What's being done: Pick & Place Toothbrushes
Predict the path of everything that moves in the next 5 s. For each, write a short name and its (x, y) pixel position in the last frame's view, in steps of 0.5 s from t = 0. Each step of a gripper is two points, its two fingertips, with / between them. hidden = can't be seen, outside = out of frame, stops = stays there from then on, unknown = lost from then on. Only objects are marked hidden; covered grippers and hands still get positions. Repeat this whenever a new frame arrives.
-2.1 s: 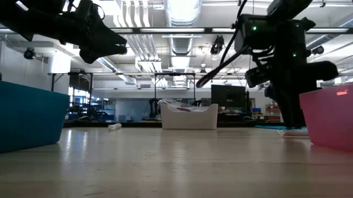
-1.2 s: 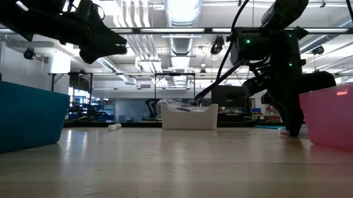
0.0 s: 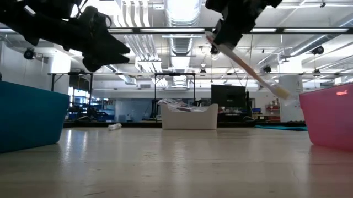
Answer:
orange toothbrush in clear wrapper: (250, 69) (229, 65) (218, 56) (206, 46) (200, 39) (200, 38) (201, 33) (202, 20) (202, 16) (202, 13) (214, 24)
robot's left gripper: (128, 59)/(129, 50) (153, 70)/(153, 63) (187, 70)/(190, 65) (198, 42)/(200, 35) (199, 36)/(201, 29) (200, 34)/(200, 33) (200, 33)/(200, 32) (199, 13)/(199, 12) (199, 5)/(199, 4) stops
robot's right gripper: (216, 43)/(216, 44) (200, 45)/(200, 45) (190, 34)/(190, 34) (181, 8)/(181, 9) (178, 2)/(178, 3) (178, 3)/(178, 4) outside (233, 13)/(229, 24) (210, 22)/(208, 29) (201, 22)/(200, 26) (201, 24)/(200, 24)

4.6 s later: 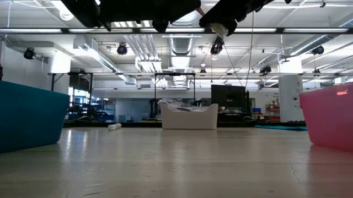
orange toothbrush in clear wrapper: (202, 13) (217, 27) (232, 42) (246, 58) (246, 71) (227, 63) (222, 59) (222, 59) (214, 64) (162, 50) (83, 16)
robot's left gripper: (198, 5)/(199, 4) (199, 6)/(199, 5) (182, 18)/(182, 9) (153, 30)/(153, 20) (170, 55)/(170, 48) (185, 67)/(185, 60) (188, 65)/(189, 57) (193, 59)/(193, 58) (185, 61)/(185, 61) (138, 46)/(138, 45) (45, 19)/(42, 17)
robot's right gripper: (200, 22)/(200, 25) (201, 24)/(201, 25) (216, 38)/(216, 38) (267, 68)/(267, 69) (268, 85)/(268, 86) (242, 73)/(242, 73) (238, 71)/(238, 71) (238, 71)/(237, 71) (242, 62)/(239, 64) (270, 63)/(264, 69) (271, 68)/(265, 74)

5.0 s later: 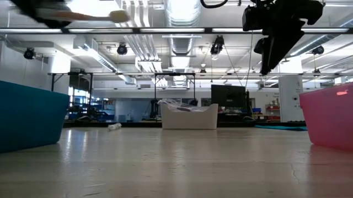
orange toothbrush in clear wrapper: (83, 16) (27, 32) hidden hidden hidden hidden hidden hidden hidden hidden hidden
robot's left gripper: (45, 19)/(42, 17) outside outside outside outside outside (77, 33)/(81, 20) (112, 70)/(119, 64) (113, 101)/(121, 98) (114, 112)/(123, 111) (111, 126)/(122, 126)
robot's right gripper: (271, 68)/(265, 74) (263, 65)/(258, 71) (257, 63)/(253, 69) (253, 61)/(250, 67) (250, 62)/(247, 68) (249, 62)/(246, 67) (248, 63)/(245, 68) (248, 64)/(245, 68) (250, 65)/(246, 69) (250, 67)/(246, 71) (252, 69)/(249, 72)

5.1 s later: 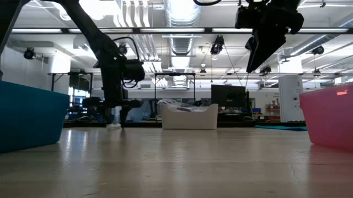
white toothbrush in clear wrapper: (114, 127) (112, 126) (118, 102) (133, 73) (150, 44) (167, 15) (183, 9) (194, 9) (196, 10) (202, 9) (224, 8)
robot's left gripper: (111, 127)/(121, 127) (114, 127)/(115, 127) (116, 105)/(117, 105) (148, 67)/(149, 66) (168, 37)/(169, 36) (172, 6)/(172, 5) outside outside outside outside (188, 12)/(188, 1)
robot's right gripper: (252, 70)/(249, 72) (255, 72)/(252, 74) (255, 73)/(253, 74) (224, 62)/(224, 63) (210, 60)/(210, 63) (196, 21)/(197, 29) (193, 10)/(194, 19) (192, 8)/(193, 15) (193, 14)/(193, 15) (195, 14)/(195, 14) (220, 9)/(219, 10)

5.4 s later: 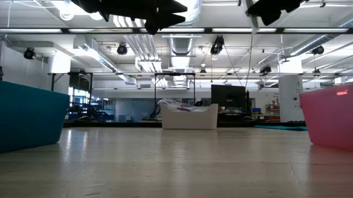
white toothbrush in clear wrapper: (250, 8) (268, 12) (302, 15) hidden hidden hidden hidden hidden hidden hidden hidden
robot's left gripper: (184, 19)/(186, 10) (184, 20)/(186, 10) (184, 20)/(186, 10) (184, 20)/(186, 10) (184, 20)/(186, 11) (184, 21)/(186, 11) (183, 24)/(185, 15) (183, 26)/(185, 16) (184, 21)/(183, 8) (185, 14)/(185, 8) (163, 31)/(163, 31)
robot's right gripper: (247, 13)/(246, 14) (268, 21)/(267, 22) (305, 22)/(304, 23) outside outside outside outside outside outside/(352, 19) (253, 30)/(253, 30) (228, 49)/(228, 49)

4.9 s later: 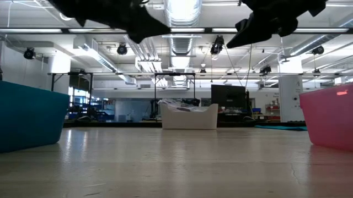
robot's left gripper: (172, 30)/(172, 30) (123, 19)/(123, 19) (109, 37)/(109, 37) (107, 39)/(107, 39) (104, 42)/(104, 42) (97, 42)/(97, 42) (97, 46)/(96, 46) stops
robot's right gripper: (228, 47)/(228, 47) (241, 49)/(241, 49) (260, 54)/(260, 54) (261, 62)/(261, 62) (264, 65)/(264, 65) (268, 65)/(268, 65) stops

